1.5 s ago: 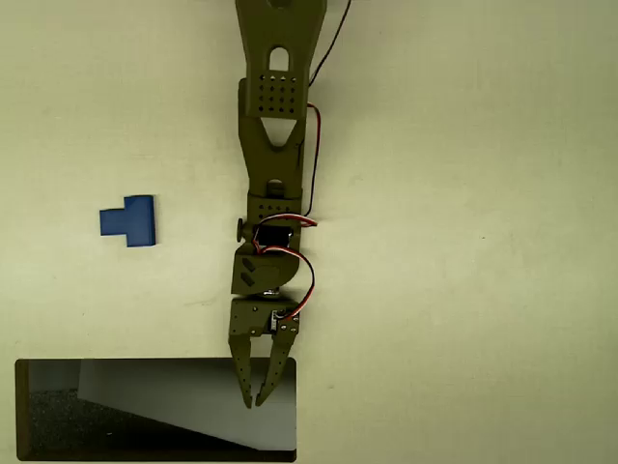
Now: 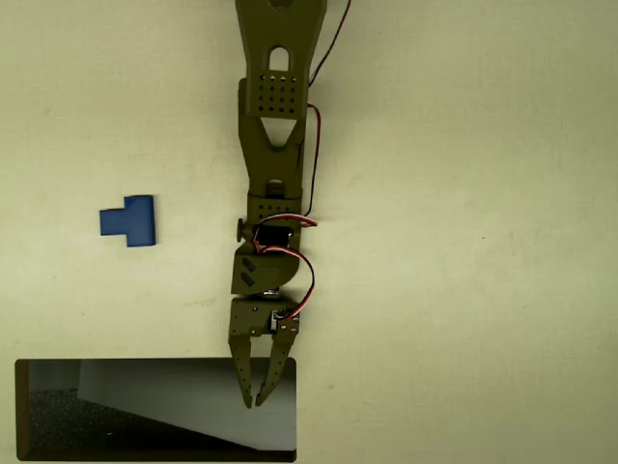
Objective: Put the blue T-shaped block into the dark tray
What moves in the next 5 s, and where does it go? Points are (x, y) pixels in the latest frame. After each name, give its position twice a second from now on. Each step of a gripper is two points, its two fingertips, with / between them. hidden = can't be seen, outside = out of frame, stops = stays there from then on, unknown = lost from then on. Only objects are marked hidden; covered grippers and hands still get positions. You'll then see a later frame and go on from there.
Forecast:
blue T-shaped block: (129, 220) (129, 220) (129, 220) (129, 220) (129, 220) (129, 220) (129, 220) (138, 232) (152, 250) (185, 295) (193, 318)
olive green robot gripper: (249, 407)/(258, 405) (251, 408)/(259, 406) (252, 408)/(261, 406) (254, 409)/(263, 407) (241, 456)/(252, 456) (227, 309)/(238, 310) (169, 212)/(179, 213) (141, 198)/(151, 199) (141, 226)/(151, 227) (183, 269)/(193, 269) (199, 293)/(209, 293)

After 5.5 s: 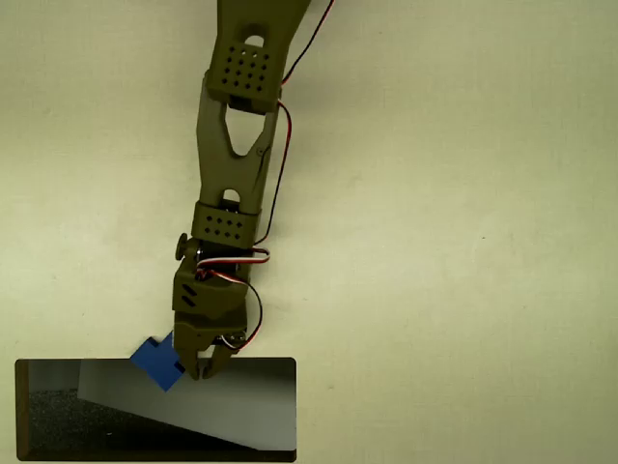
olive green robot gripper: (196, 379)/(205, 378) (215, 391)/(224, 389) (234, 402)/(243, 401) (245, 409)/(254, 407) stops

